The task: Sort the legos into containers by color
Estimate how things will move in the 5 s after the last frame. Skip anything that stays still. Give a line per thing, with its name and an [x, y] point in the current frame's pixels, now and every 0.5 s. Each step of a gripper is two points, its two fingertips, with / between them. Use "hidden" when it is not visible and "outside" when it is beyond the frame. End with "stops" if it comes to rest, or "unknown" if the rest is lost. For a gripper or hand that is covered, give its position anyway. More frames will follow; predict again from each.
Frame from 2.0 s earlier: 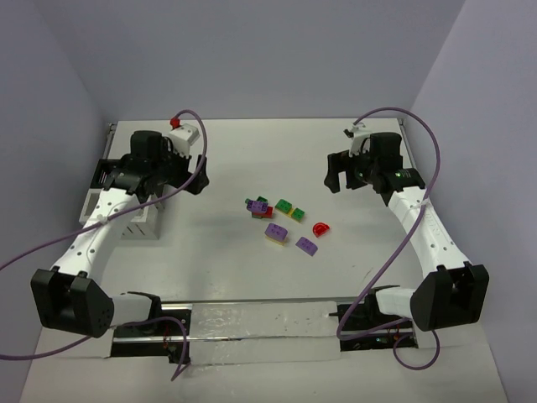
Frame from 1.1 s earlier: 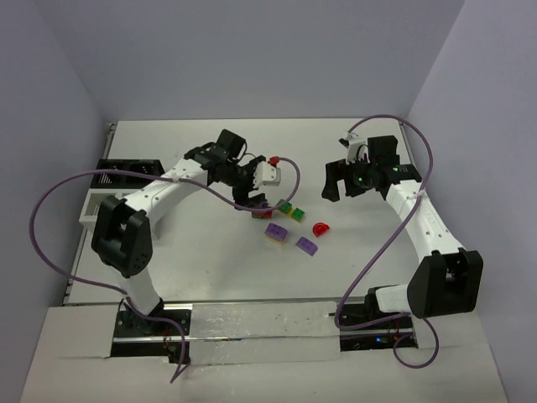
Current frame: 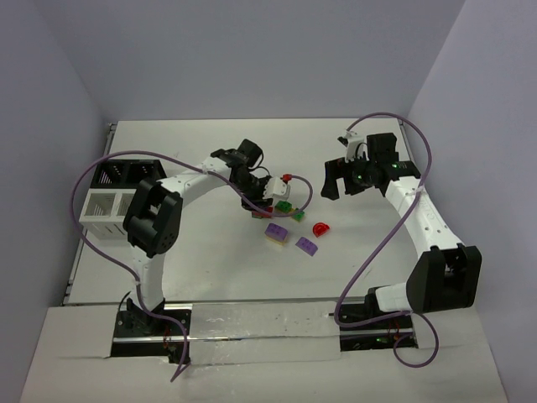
rounded purple lego: [258, 207] [255, 205] [253, 203] [252, 203] [252, 204] [237, 190] [179, 167] hidden hidden hidden hidden
long red lego brick: [263, 212] [263, 209] [263, 206] [263, 205] [262, 207] [262, 210] [263, 207] [261, 197] [259, 194] [253, 184] [238, 163]
small green lego brick: [258, 215] [259, 214] [261, 214] [262, 214] [261, 216] [262, 219] [264, 214] [263, 204] [261, 202] [254, 192] [237, 171]
robot's left gripper: [266, 204]/[264, 213] [265, 202]/[264, 209] [261, 185]/[261, 192] [261, 196]/[261, 202] [261, 196]/[261, 203] [245, 183]/[244, 189] [167, 151]/[172, 156] [110, 146]/[118, 146] [101, 156]/[110, 156] [99, 159]/[117, 157] [141, 146]/[156, 151]
robot's right gripper: [322, 193]/[345, 186] [319, 193]/[339, 184] [280, 199]/[290, 179] [267, 209]/[271, 190] [266, 208]/[268, 200] [266, 212]/[268, 204] [268, 209]/[271, 202] [265, 198]/[270, 192] [263, 196]/[268, 190] [258, 188]/[263, 183] [242, 161]/[247, 159]

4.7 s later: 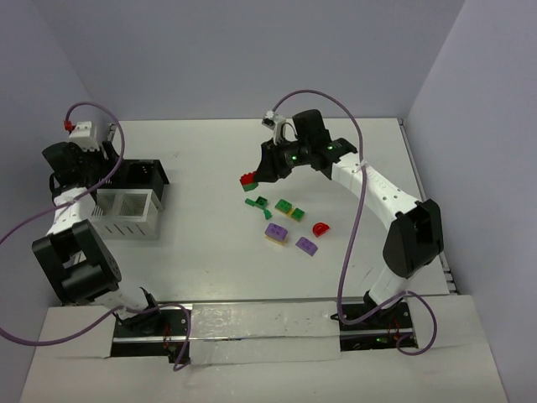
long red lego brick: [249, 178] [227, 149] [223, 144] [221, 149] [218, 151] [221, 147] [238, 152] [250, 162] [245, 169] [221, 181] [214, 186]
small green lego brick: [250, 186] [225, 158] [219, 153] [216, 157] [214, 160] [215, 174] [165, 175] [135, 196] [136, 209] stops
robot's left gripper: [103, 159]/[122, 158] [185, 158]/[193, 166] [204, 167]/[206, 171] [203, 159]/[206, 161] [211, 158]/[213, 160] [213, 170]/[214, 171] [164, 163]/[170, 164] [127, 197]/[136, 196] [124, 200]/[141, 200] [163, 181]/[175, 187] [193, 181]/[204, 199]
robot's right gripper: [253, 179]/[259, 174] [233, 150]/[237, 151] [230, 145]/[232, 147] [228, 149]/[229, 151] [224, 153]/[225, 155] [226, 150]/[227, 152] [242, 149]/[247, 150] [254, 163]/[261, 161] [250, 170]/[256, 167] [228, 180]/[230, 180] [219, 183]/[219, 187]

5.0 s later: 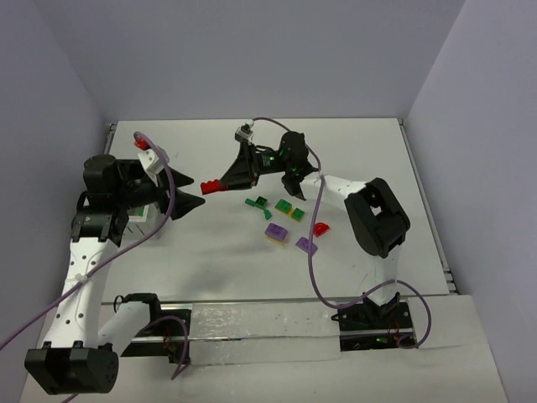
long red lego brick: [213, 186] [212, 188] [212, 188] [183, 184] [110, 193] [89, 201] [97, 202] [104, 208] [105, 212] hidden hidden
robot's left gripper: [194, 180]/[205, 198] [199, 180]/[209, 196] [205, 186]/[207, 190] [182, 186]/[185, 189] [93, 192]/[99, 194] [76, 201]/[81, 203] [87, 200]/[92, 201] [88, 195]/[105, 201] [115, 160]/[132, 172] [170, 165]/[184, 177] [174, 162]/[188, 173]
robot's right gripper: [218, 183]/[218, 188] [217, 186]/[217, 190] [216, 186]/[217, 191] [225, 177]/[228, 188] [253, 170]/[267, 165] [264, 177]/[281, 167] [268, 182]/[285, 171] [273, 189]/[291, 176] [305, 212]/[321, 198] [316, 221]/[333, 211] [315, 232]/[333, 224]

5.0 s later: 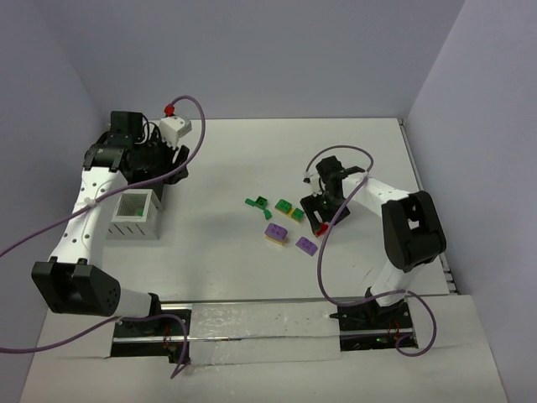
red half-round lego: [321, 229] [321, 229] [319, 226] [294, 206] [263, 193] [238, 199] [228, 201] [217, 194] [182, 169] [118, 179] [96, 197]
robot's left gripper: [174, 162]/[188, 174] [174, 164]/[189, 175] [176, 167]/[190, 178] [184, 175]/[197, 182] [204, 170]/[212, 173] [222, 190]/[225, 188] [232, 198]/[233, 196] [233, 198]/[233, 197] [195, 163]/[197, 163] [109, 174]/[113, 173] [90, 193]/[95, 192]
robot's right gripper: [314, 232]/[333, 224] [312, 234]/[331, 225] [317, 235]/[329, 228] [308, 222]/[319, 215] [263, 203]/[271, 191] [235, 210]/[241, 195] [230, 210]/[236, 195] [227, 213]/[235, 192] [243, 193]/[258, 171] [279, 187]/[298, 171] [280, 190]/[299, 175]

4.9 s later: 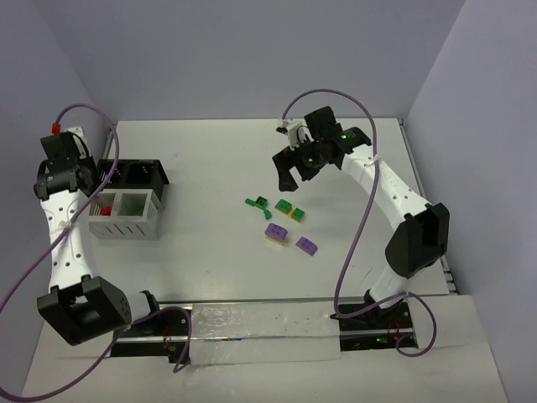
red half-round lego: [95, 196] [98, 202] [101, 203] [103, 204] [103, 204] [101, 203] [100, 210] [101, 212] hidden hidden hidden
robot's left gripper: [90, 188]/[95, 186] [92, 199]/[97, 198] [93, 197]/[98, 196] [88, 198]/[106, 194] [89, 196]/[107, 193] [94, 195]/[107, 193] [93, 196]/[108, 193] [95, 189]/[114, 186] [134, 169]/[154, 173] [148, 170]/[168, 174] [154, 170]/[173, 174]
robot's right gripper: [280, 189]/[299, 173] [281, 191]/[299, 176] [281, 190]/[300, 175] [281, 190]/[300, 175] [282, 191]/[300, 175] [282, 191]/[300, 175] [282, 191]/[300, 175] [282, 193]/[300, 178] [296, 217]/[313, 201] [303, 247]/[318, 230] [300, 250]/[316, 232]

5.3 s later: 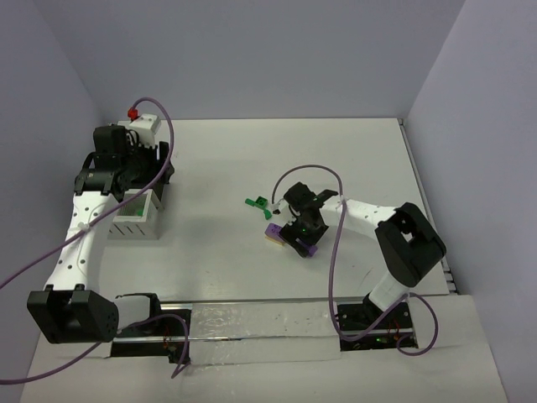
flat purple lego brick: [307, 247] [303, 244] [292, 229] [263, 201] [238, 198] [227, 200] [223, 201] hidden hidden [192, 178] [178, 173]
robot's left gripper: [154, 165]/[174, 169] [159, 165]/[176, 168] [167, 167]/[185, 170] [191, 164]/[204, 166] [215, 184]/[222, 182] [222, 194]/[227, 191] [226, 198]/[228, 197] [225, 203]/[226, 202] [214, 202]/[216, 201] [193, 177]/[196, 178] [172, 169]/[175, 170]
robot's right gripper: [301, 255]/[315, 238] [304, 252]/[309, 245] [289, 231]/[296, 224] [259, 201]/[266, 194] [236, 203]/[242, 193] [227, 205]/[233, 195] [222, 206]/[227, 195] [222, 210]/[227, 199] [215, 218]/[227, 190] [257, 194]/[276, 172] [296, 180]/[319, 165]

